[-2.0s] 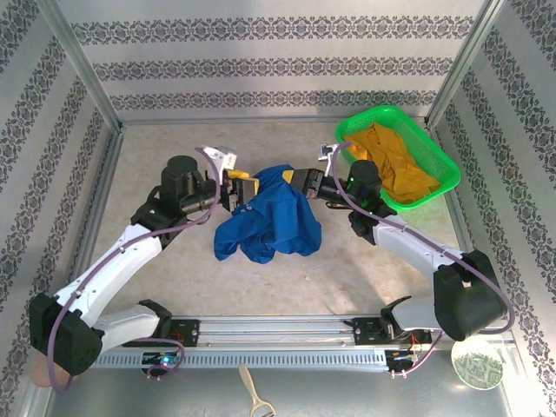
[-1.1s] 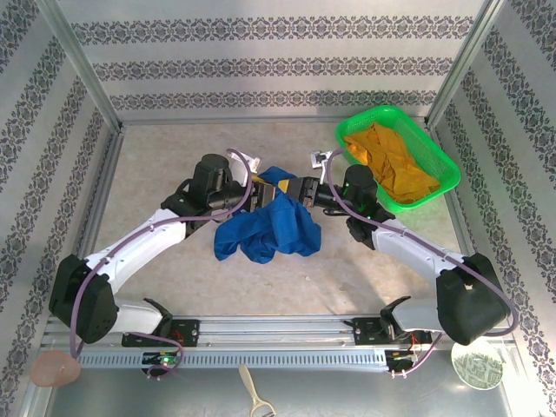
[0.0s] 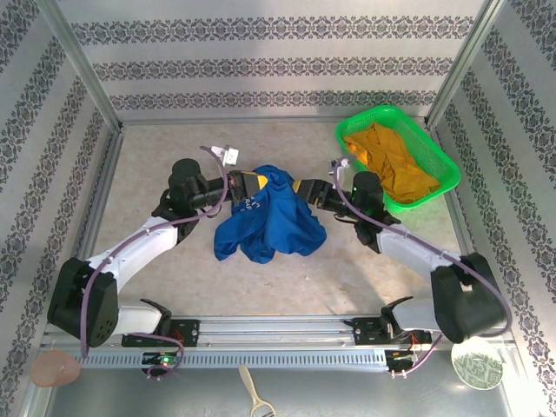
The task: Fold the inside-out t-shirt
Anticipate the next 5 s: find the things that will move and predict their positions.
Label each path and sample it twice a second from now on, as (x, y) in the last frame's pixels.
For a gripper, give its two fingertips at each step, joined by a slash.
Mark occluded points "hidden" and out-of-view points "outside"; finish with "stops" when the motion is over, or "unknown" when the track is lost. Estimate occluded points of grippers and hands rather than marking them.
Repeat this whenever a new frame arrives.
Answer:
robot's left gripper: (266, 178)/(266, 178) (264, 174)/(264, 175) (262, 171)/(262, 171) (260, 166)/(260, 166) (260, 166)/(260, 166) (256, 167)/(259, 168) (256, 179)/(265, 186) (274, 186)/(275, 187) (263, 174)/(263, 174) (262, 179)/(262, 179) (263, 181)/(263, 181)
robot's right gripper: (294, 184)/(302, 187) (279, 177)/(290, 177) (284, 198)/(291, 199) (289, 179)/(302, 177) (270, 178)/(271, 178) (278, 162)/(278, 162) (281, 169)/(281, 169) (280, 168)/(281, 168) (289, 185)/(291, 186) (292, 168)/(306, 171) (276, 173)/(278, 175)

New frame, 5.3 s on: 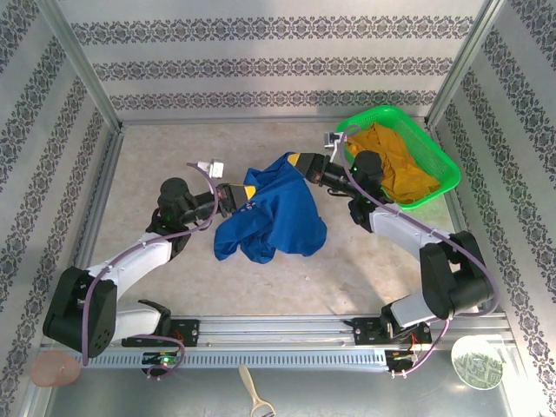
robot's left gripper: (254, 188)/(254, 188) (237, 188)/(244, 191) (253, 178)/(264, 187) (263, 182)/(270, 187) (275, 167)/(275, 167) (275, 161)/(275, 161) (274, 160)/(274, 160) (273, 161)/(273, 162) (273, 162)/(273, 162) (256, 153)/(256, 153) (255, 148)/(256, 148)
robot's right gripper: (289, 159)/(289, 159) (288, 167)/(288, 167) (287, 170)/(287, 170) (287, 170)/(287, 170) (303, 165)/(304, 170) (318, 179)/(323, 181) (293, 189)/(300, 190) (291, 181)/(298, 182) (291, 180)/(291, 180) (302, 151)/(302, 151) (298, 170)/(306, 172)

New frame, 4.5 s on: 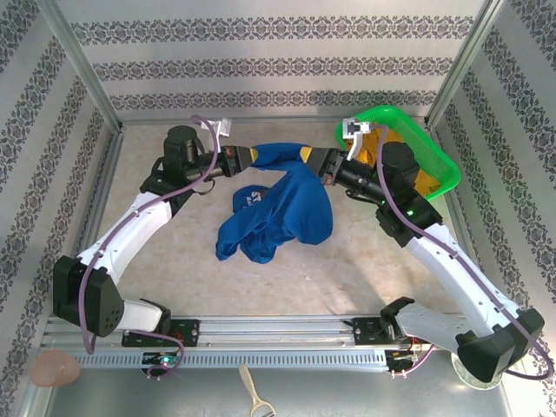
blue t-shirt: (278, 204) (274, 215) (271, 224) (271, 226) (271, 227) (271, 231) (271, 231) (271, 231) (272, 219) (273, 205) (276, 207)
robot's left gripper: (256, 153)/(256, 153) (255, 148)/(256, 148) (237, 195)/(239, 195) (204, 210)/(222, 209) (232, 215)/(251, 218) (194, 211)/(213, 207) (231, 205)/(250, 211) (230, 211)/(243, 217) (243, 177)/(243, 177) (232, 158)/(232, 158) (230, 107)/(230, 107)
robot's right gripper: (302, 150)/(302, 150) (298, 170)/(306, 172) (289, 204)/(300, 207) (277, 214)/(292, 214) (277, 219)/(278, 218) (286, 233)/(287, 233) (285, 233)/(286, 233) (284, 233)/(284, 233) (285, 215)/(285, 215) (299, 188)/(300, 188) (307, 153)/(307, 153)

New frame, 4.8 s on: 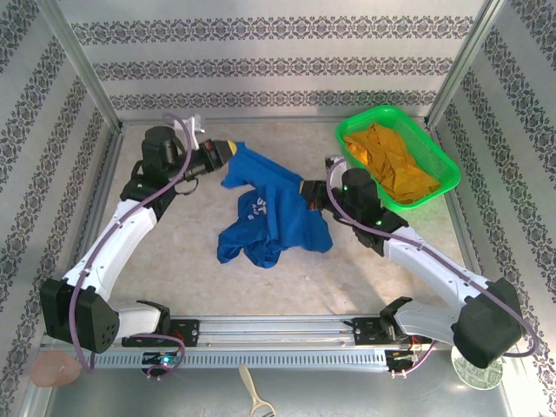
blue t-shirt: (275, 208) (279, 205) (284, 202) (283, 209) (281, 214) (243, 209) (235, 214) (234, 215) (235, 214) stops
robot's left gripper: (234, 146)/(234, 146) (217, 62)/(217, 62) (212, 115)/(224, 103) (260, 188)/(281, 189) (284, 223)/(285, 223) (196, 190)/(217, 184) (209, 202)/(232, 196) (223, 196)/(223, 196) (224, 189)/(224, 189) (222, 198)/(222, 198) (222, 193)/(223, 193)
robot's right gripper: (302, 184)/(303, 184) (320, 116)/(320, 115) (268, 126)/(270, 126) (289, 150)/(309, 152) (316, 185)/(334, 189) (304, 198)/(322, 201) (264, 212)/(282, 211) (253, 220)/(258, 220) (305, 194)/(311, 195) (250, 195)/(267, 197) (276, 173)/(276, 173)

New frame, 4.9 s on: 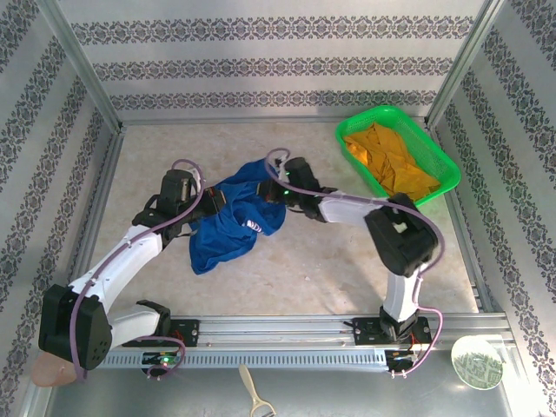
blue t-shirt: (235, 215) (255, 218) (274, 222) (274, 222) (274, 222) (275, 222) (276, 223) (275, 223) (275, 222) stops
robot's left gripper: (222, 197)/(222, 197) (223, 160)/(223, 160) (217, 196)/(232, 193) (248, 217)/(269, 220) (253, 203)/(274, 207) (257, 209)/(257, 209) (255, 190)/(255, 190) (265, 202)/(265, 202) (262, 199)/(262, 199) (246, 190)/(255, 191) (246, 203)/(266, 208)
robot's right gripper: (260, 188)/(260, 189) (323, 137)/(323, 137) (318, 198)/(319, 199) (316, 194)/(316, 195) (315, 195)/(315, 195) (316, 196)/(317, 196) (310, 199)/(326, 202) (278, 213)/(299, 206) (285, 204)/(286, 203) (287, 201)/(288, 201) (293, 196)/(293, 196)

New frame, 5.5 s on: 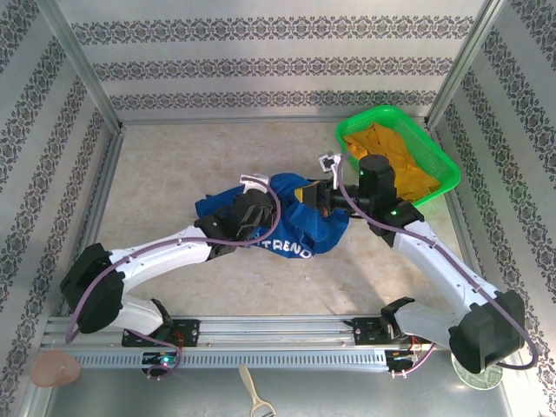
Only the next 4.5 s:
robot's left gripper: (255, 196)/(275, 200) (269, 189)/(293, 195) (261, 193)/(262, 193) (266, 220)/(266, 220) (269, 216)/(269, 216) (269, 216)/(269, 217) (257, 213)/(257, 213) (245, 211)/(254, 212) (270, 200)/(287, 210) (277, 193)/(291, 202)
robot's right gripper: (296, 192)/(296, 191) (291, 196)/(292, 196) (300, 190)/(300, 190) (306, 175)/(321, 177) (298, 208)/(314, 206) (276, 208)/(290, 205) (299, 184)/(300, 184) (309, 180)/(310, 180) (302, 185)/(302, 184) (301, 186)/(301, 186)

